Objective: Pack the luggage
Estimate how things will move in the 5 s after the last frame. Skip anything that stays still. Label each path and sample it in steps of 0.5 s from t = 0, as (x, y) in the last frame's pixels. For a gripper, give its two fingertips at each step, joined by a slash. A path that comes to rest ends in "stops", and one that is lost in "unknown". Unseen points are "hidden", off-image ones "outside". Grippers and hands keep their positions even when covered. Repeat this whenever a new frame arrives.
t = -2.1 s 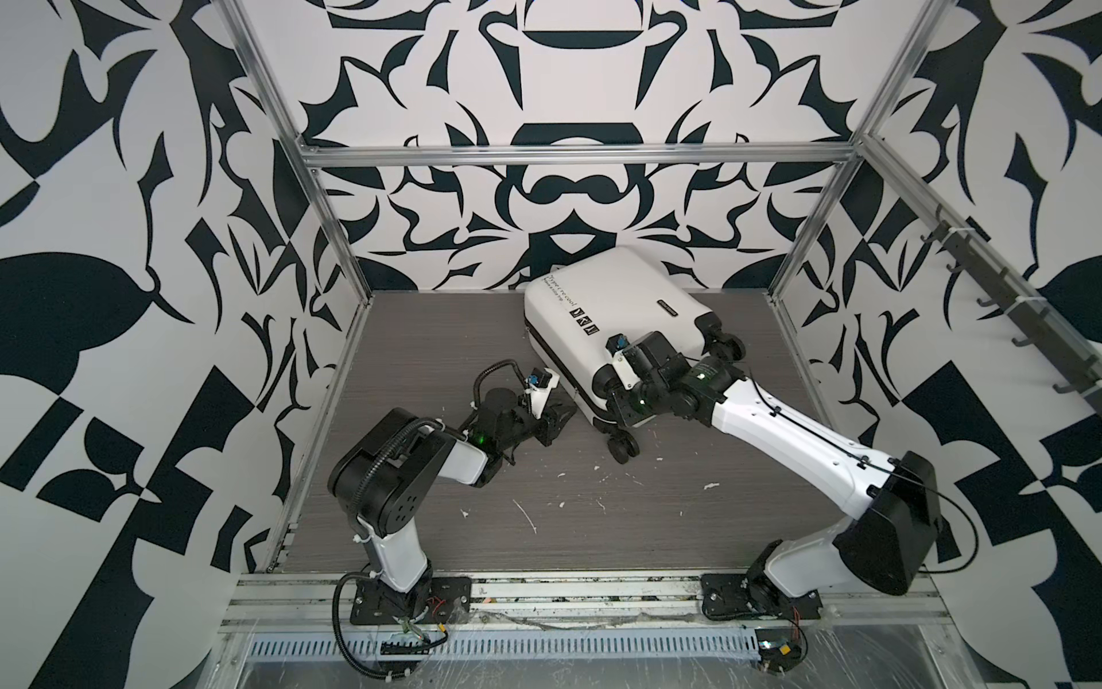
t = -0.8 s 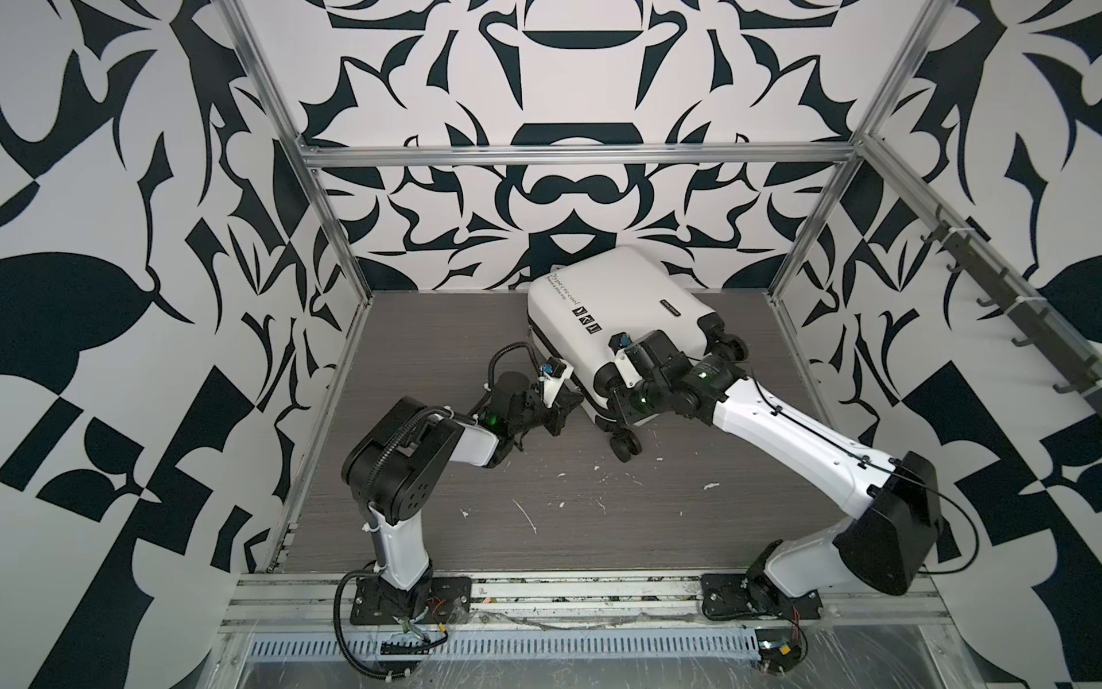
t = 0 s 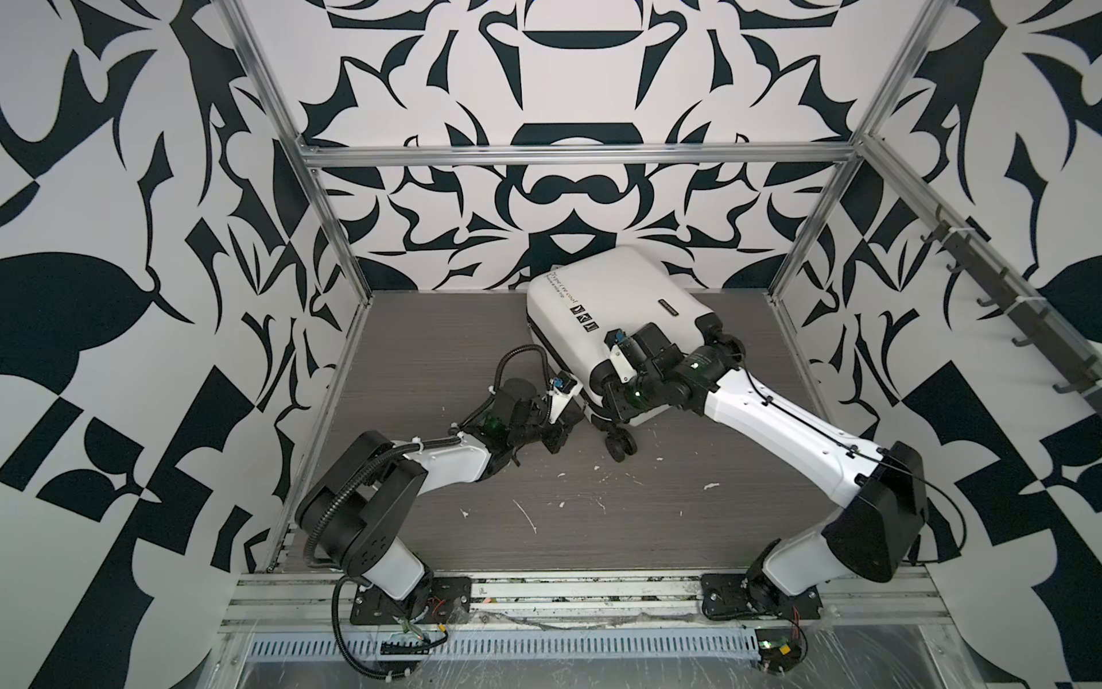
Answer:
white wheeled suitcase: (623, 338) (623, 339) (623, 341) (623, 341) (623, 341) (623, 341) (604, 343) (581, 344) stops
robot's left gripper: (584, 416)/(584, 416) (601, 429)/(601, 429) (600, 428)/(614, 446) (574, 415)/(595, 437) (533, 396)/(564, 409) (501, 392)/(531, 393) (500, 395)/(528, 397) (502, 429)/(523, 432) (518, 428)/(535, 434) (522, 414)/(536, 419) (526, 418)/(529, 419)
robot's right gripper: (605, 402)/(621, 397) (601, 403)/(617, 399) (602, 405)/(621, 400) (673, 359)/(705, 360) (724, 321)/(750, 333) (706, 321)/(723, 331) (677, 340)/(695, 345) (641, 366)/(663, 370) (648, 379)/(672, 382) (641, 388)/(665, 390) (642, 389)/(660, 389)

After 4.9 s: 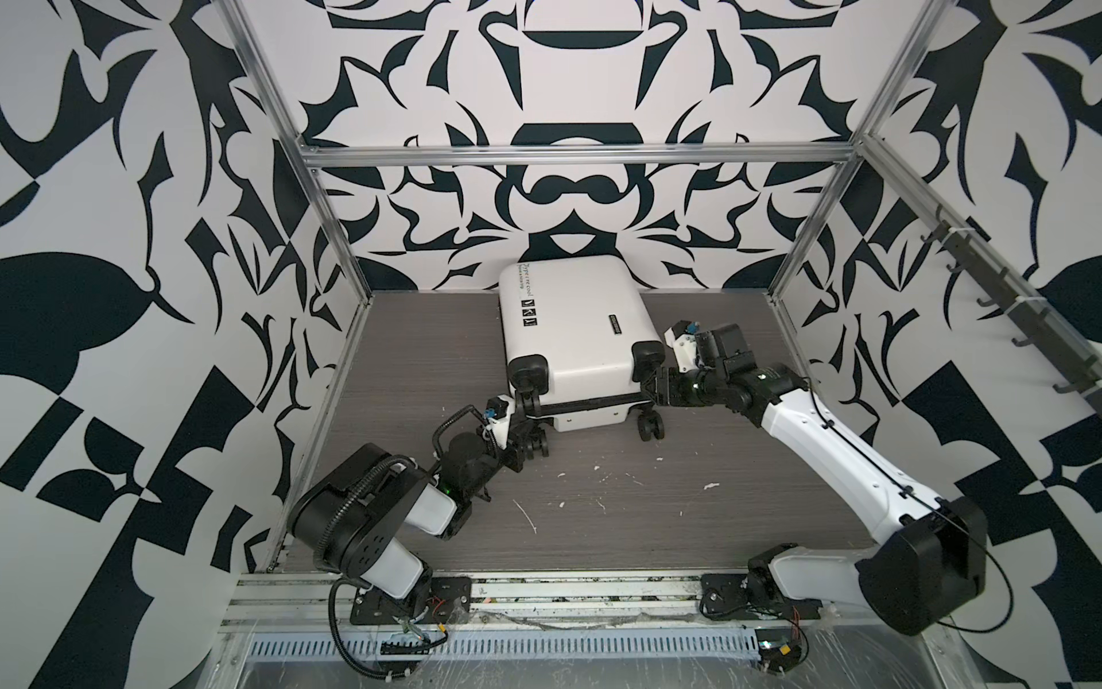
robot's left gripper: (525, 417)/(530, 419) (527, 419)/(527, 419) (519, 411)/(524, 414) (510, 417)/(522, 423) (517, 412)/(529, 419) (529, 411)/(540, 418) (545, 414)/(557, 422) (534, 402)/(552, 414) (536, 413)/(546, 419) (541, 410)/(547, 414) (547, 412)/(552, 415)

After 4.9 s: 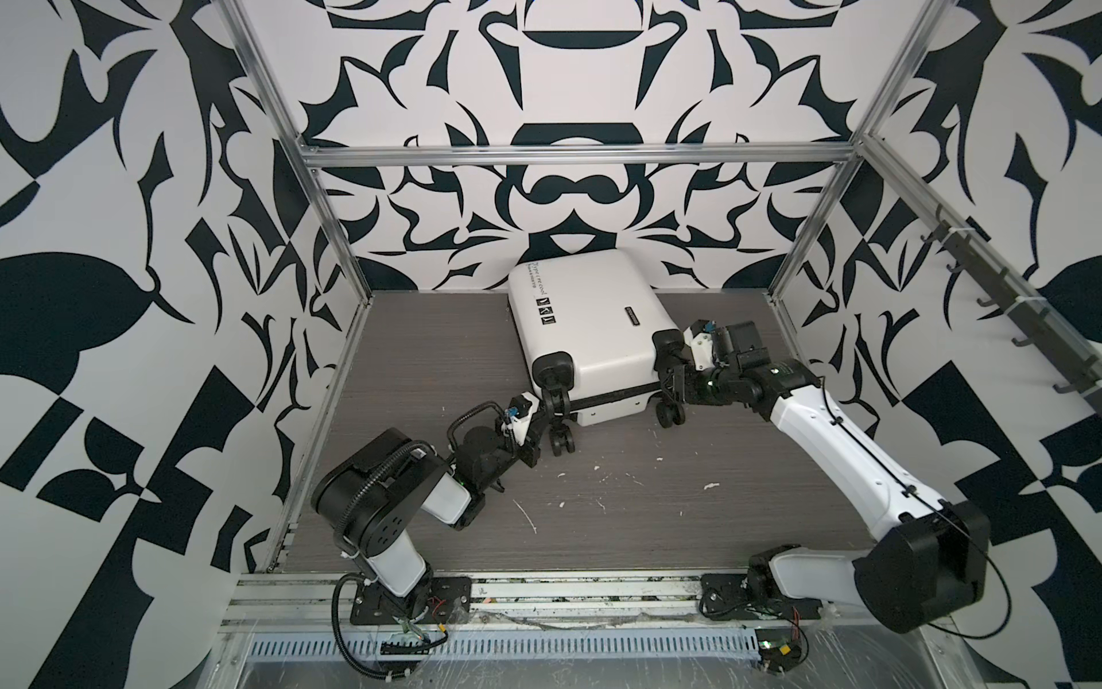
robot's left gripper: (546, 412)/(551, 415) (549, 411)/(550, 412) (551, 409)/(551, 410) (551, 410)/(551, 410) (552, 410)/(552, 410) (551, 410)/(551, 410) (557, 417)/(557, 417) (567, 424)/(567, 424) (582, 426)/(582, 426) (587, 422)/(611, 447) (545, 388)/(586, 412)
robot's right gripper: (661, 386)/(682, 388) (662, 387)/(682, 389) (661, 383)/(687, 384) (673, 379)/(703, 380) (668, 366)/(689, 365) (666, 365)/(682, 365) (665, 367)/(681, 369) (663, 370)/(679, 372) (664, 370)/(681, 372) (651, 371)/(670, 374) (652, 367)/(672, 368)

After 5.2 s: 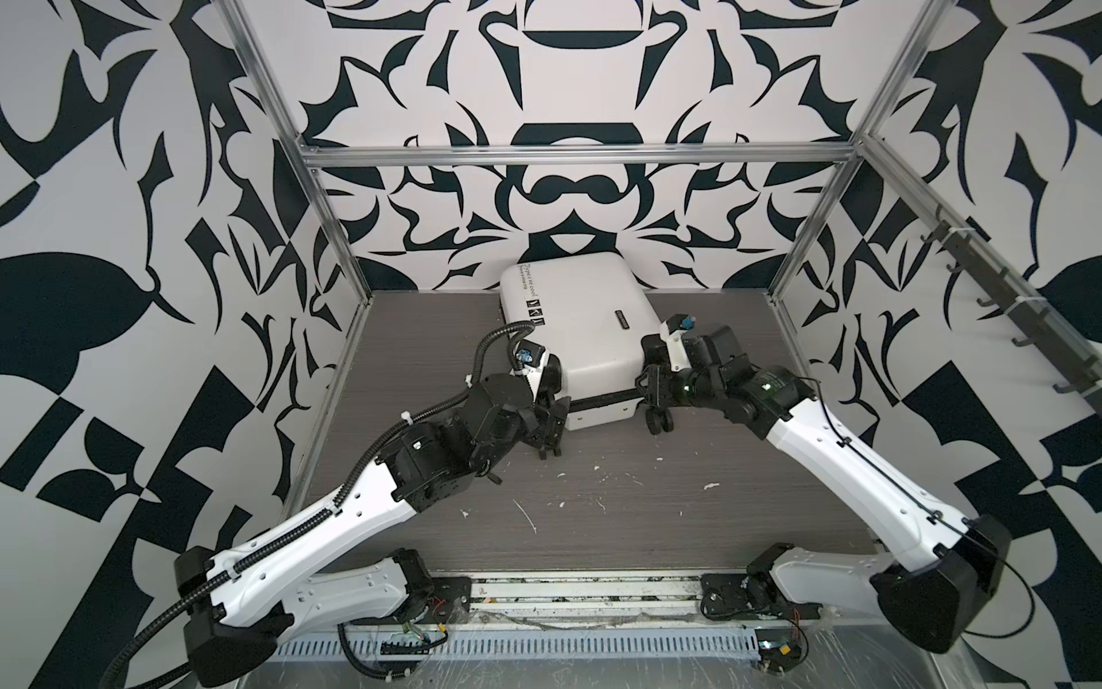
robot's left gripper: (523, 381)/(568, 399) (506, 407)/(550, 408) (522, 412)/(562, 402) (538, 409)/(564, 402) stops
robot's right gripper: (636, 382)/(657, 382) (602, 418)/(622, 417) (596, 421)/(617, 420) (589, 429)/(603, 427) (563, 445)/(576, 439) (558, 435)/(575, 429) (553, 431)/(569, 426) (552, 418)/(563, 416) (557, 415)/(561, 414) stops

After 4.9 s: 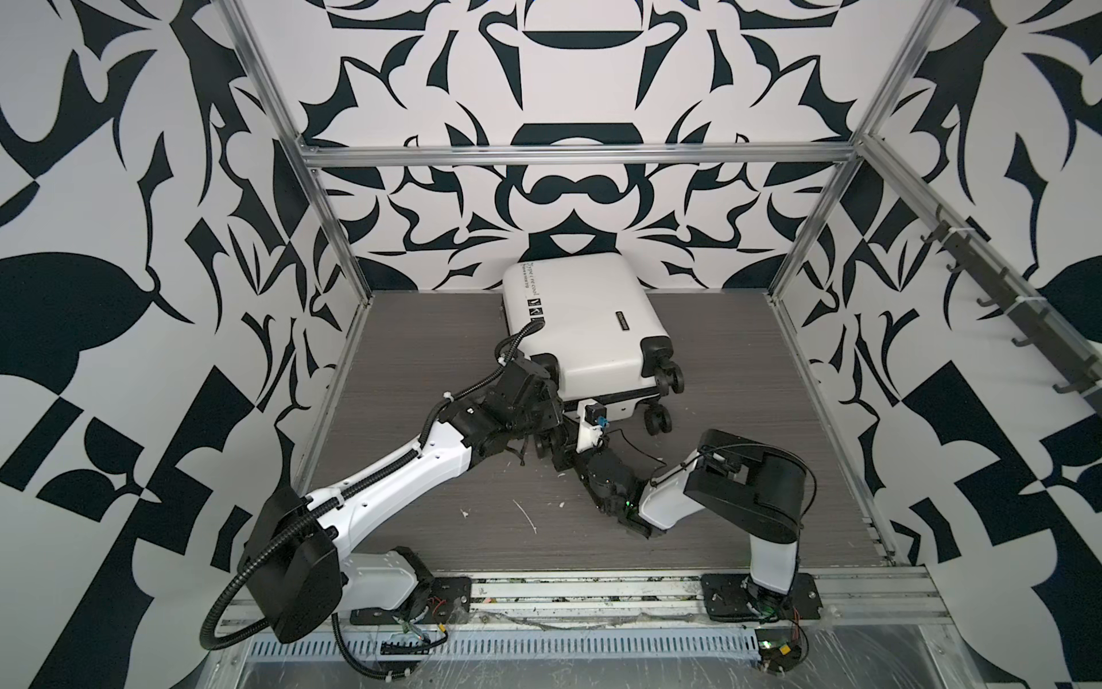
robot's right gripper: (561, 415)/(561, 415) (573, 417)/(573, 417) (609, 416)/(609, 416) (674, 404)/(674, 404) (651, 414)/(669, 413) (618, 431)/(654, 421) (606, 429)/(627, 422) (599, 419)/(617, 414) (604, 414)/(610, 413) (615, 415)/(616, 415) (650, 413)/(651, 413)

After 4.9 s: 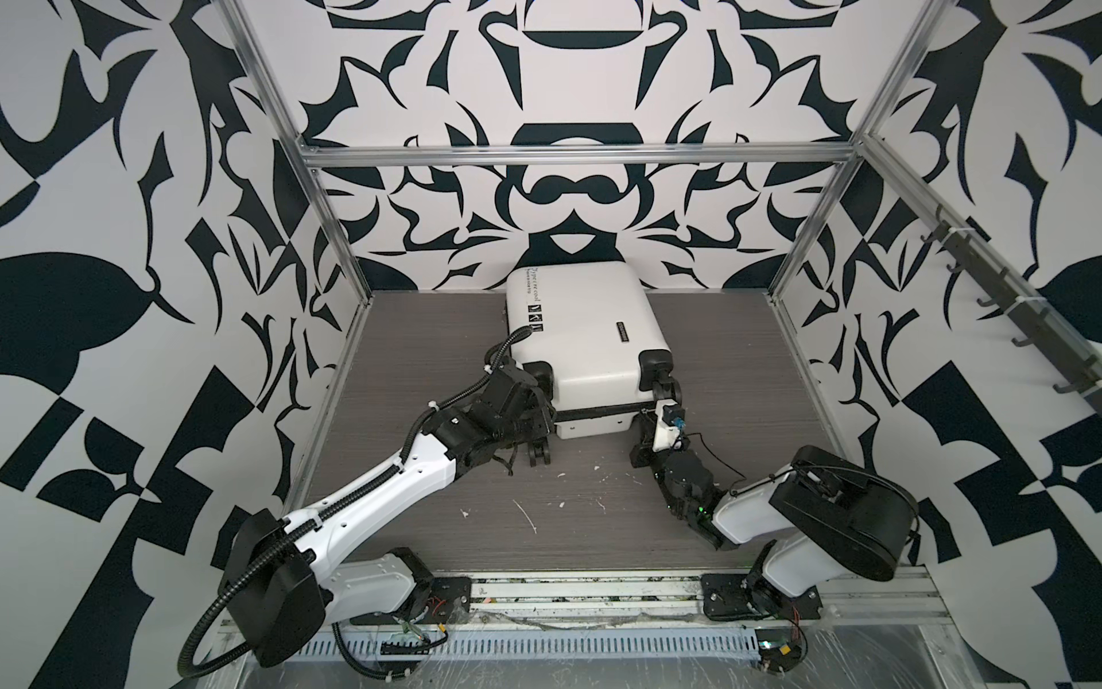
white wheeled suitcase: (584, 351) (581, 350) (578, 350) (573, 351) (565, 350) (560, 351) (560, 351) (560, 351) (570, 348) (568, 346) (584, 346)
robot's left gripper: (535, 417)/(553, 411) (535, 417)/(552, 411) (532, 417)/(549, 410) (527, 418)/(544, 412) (518, 416)/(535, 410) (486, 413)/(521, 400) (441, 381)/(473, 359) (458, 356)/(480, 335) (472, 345)/(494, 327) (479, 329)/(501, 313) (511, 303)/(533, 290)
robot's right gripper: (644, 413)/(644, 413) (655, 409)/(655, 409) (655, 407)/(655, 407) (662, 404)/(662, 404) (652, 394)/(652, 394) (663, 393)/(678, 393) (669, 380)/(687, 381) (660, 398)/(674, 400) (643, 418)/(655, 420) (620, 436)/(634, 436) (604, 453)/(617, 453)

